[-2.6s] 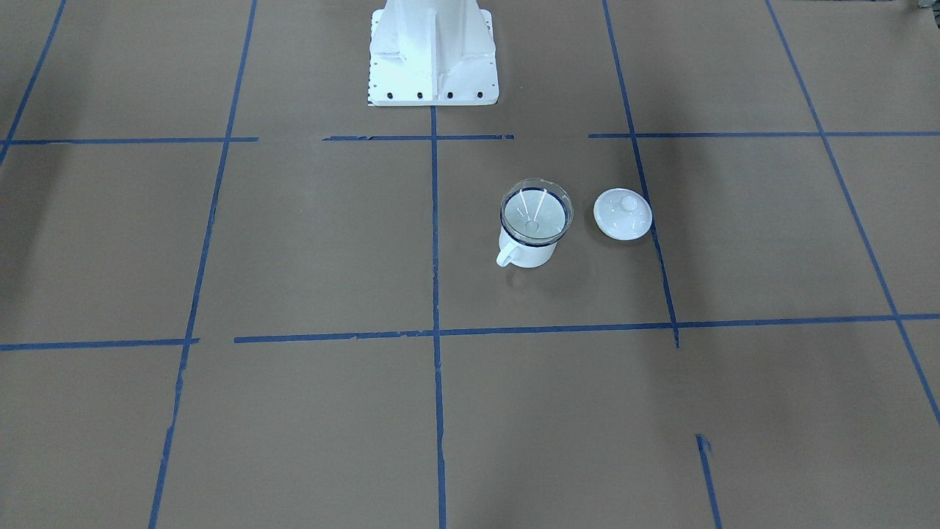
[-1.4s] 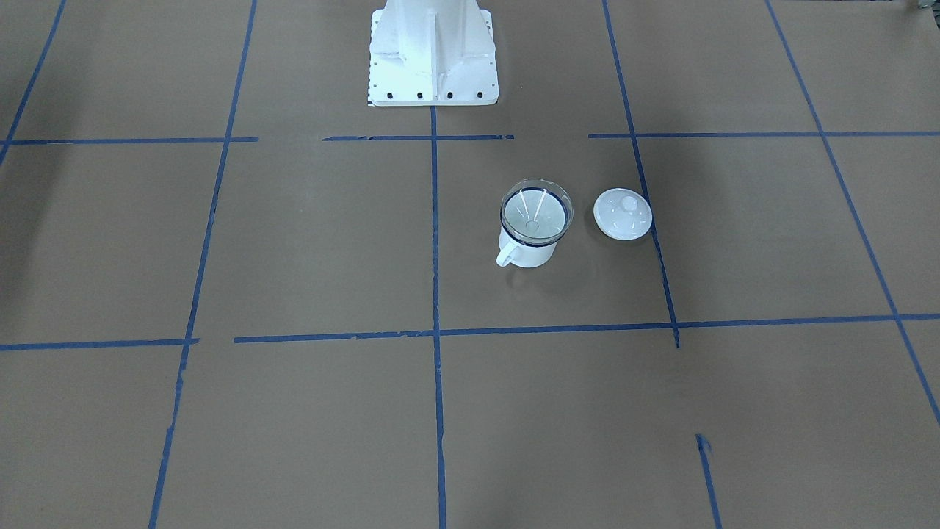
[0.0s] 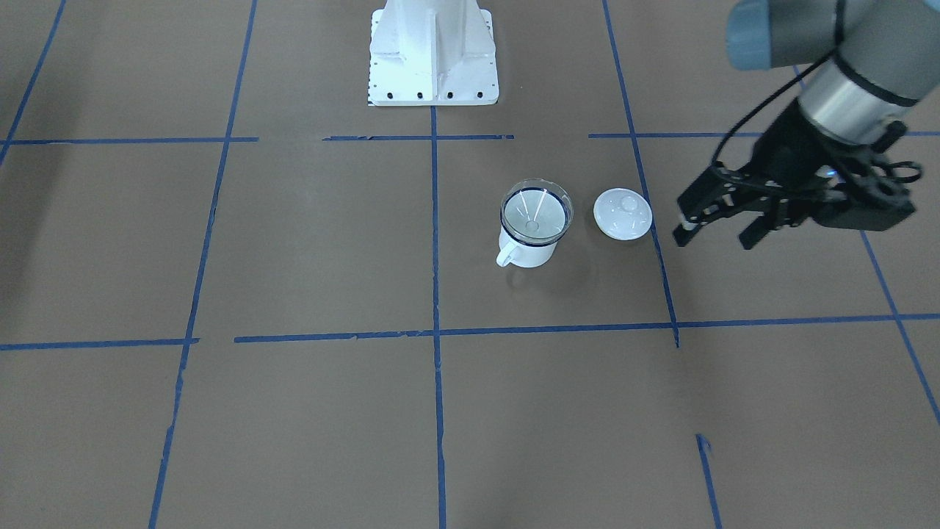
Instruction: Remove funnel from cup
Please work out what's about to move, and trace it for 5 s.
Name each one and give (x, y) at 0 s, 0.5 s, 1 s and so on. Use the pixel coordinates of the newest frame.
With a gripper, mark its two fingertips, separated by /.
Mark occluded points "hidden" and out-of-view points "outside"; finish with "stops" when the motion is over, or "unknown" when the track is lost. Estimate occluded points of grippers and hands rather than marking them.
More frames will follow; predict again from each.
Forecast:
clear plastic funnel: (536, 219) (536, 219) (536, 219) (536, 219) (536, 219) (537, 214) (546, 227) (577, 287) (607, 346) (632, 396) (649, 432)
robot's left gripper: (742, 246)/(681, 243) (584, 214)/(529, 225) (539, 215)/(487, 231) (532, 213)/(482, 229) (530, 215)/(484, 229) (509, 221)/(502, 222) (510, 198)/(508, 199) (539, 195)/(536, 195) (583, 298)/(582, 299) (647, 422)/(647, 424) (655, 437)/(655, 438)

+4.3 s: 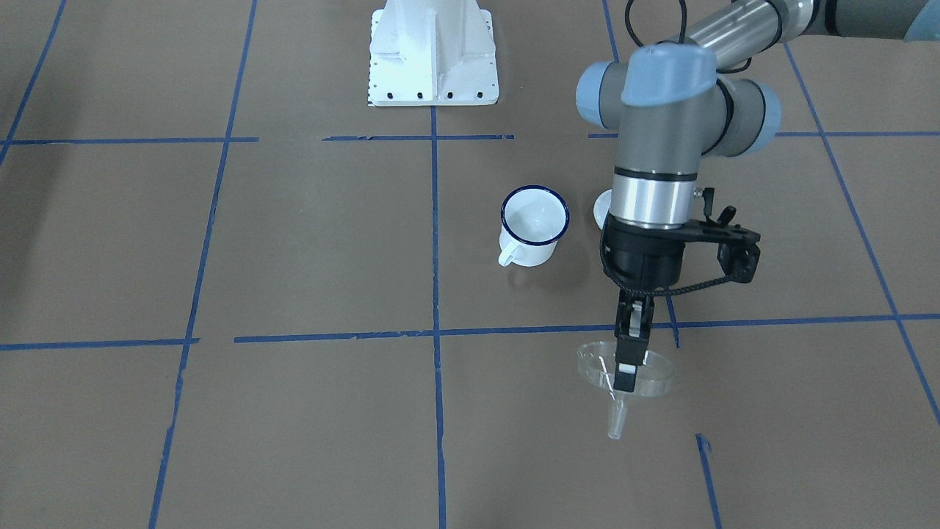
clear plastic funnel: (624, 381) (642, 417) (649, 431) stops
robot's left gripper: (621, 383)/(621, 385) (657, 438)/(657, 439) (650, 433)/(650, 434) (647, 425)/(649, 434) (640, 379)/(624, 402) (674, 267)/(627, 275) (680, 194)/(625, 201) (648, 197)/(597, 202) (661, 205)/(615, 206) (657, 202)/(611, 202) (639, 203)/(594, 204)

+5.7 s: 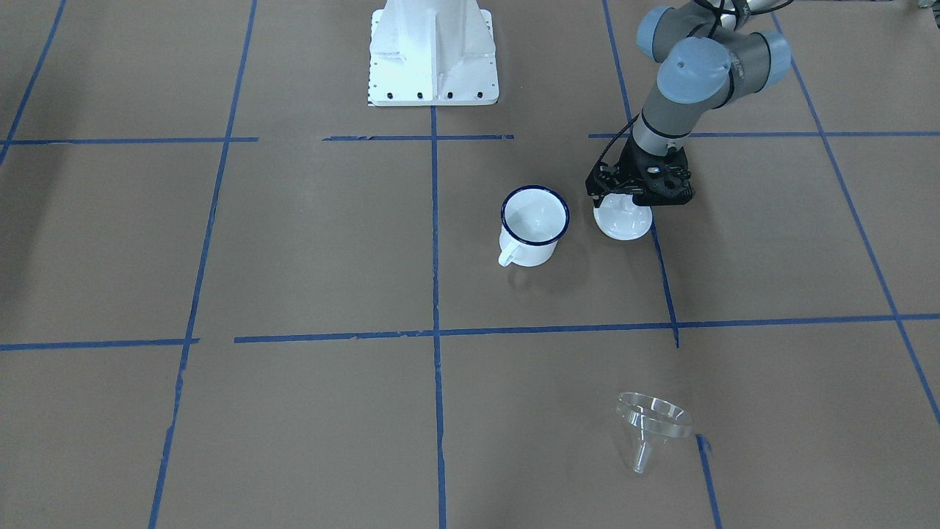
robot's left gripper: (644, 204)/(598, 206) (649, 203)/(605, 205) (645, 204)/(606, 206) (641, 205)/(608, 207) (646, 208)/(613, 210) (649, 211)/(615, 213) (646, 211)/(612, 214) (647, 211)/(613, 213) (639, 212)/(620, 213) (638, 205)/(621, 206) (639, 199)/(621, 200)

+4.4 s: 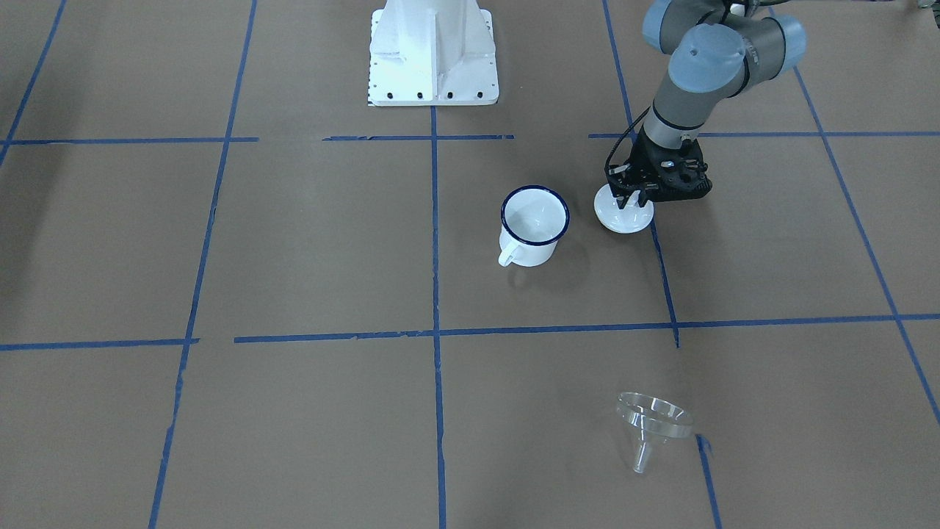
white lid with knob: (624, 209) (624, 203) (600, 206) (572, 209) (543, 213) (541, 212) stops
robot's left gripper: (638, 206)/(621, 207) (639, 199)/(622, 200) (615, 194)/(595, 197) (572, 202)/(552, 205) (560, 206)/(540, 209) (554, 203)/(534, 206) (554, 203)/(534, 206) (554, 203)/(535, 207) (552, 210)/(533, 214) (562, 207)/(528, 215) (607, 195)/(551, 201)

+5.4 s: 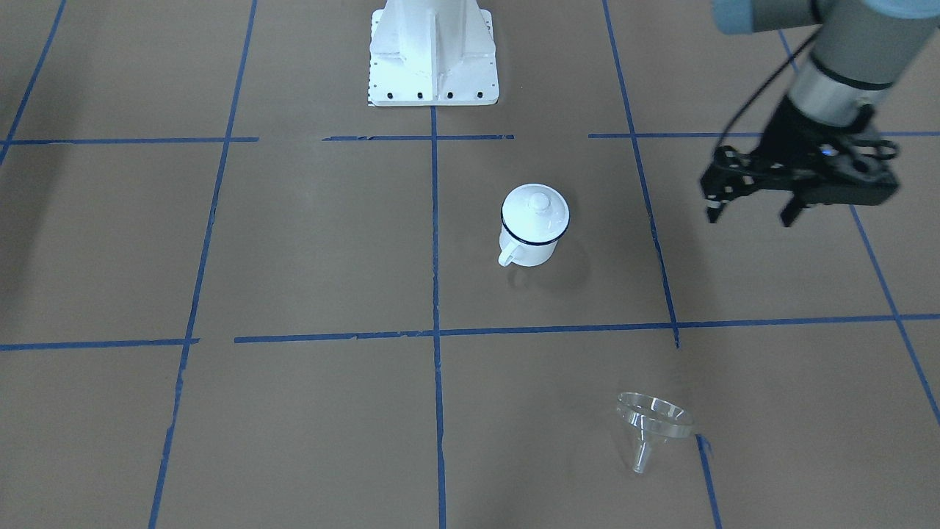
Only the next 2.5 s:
robot's left gripper: (791, 224)/(722, 220) outside outside stops

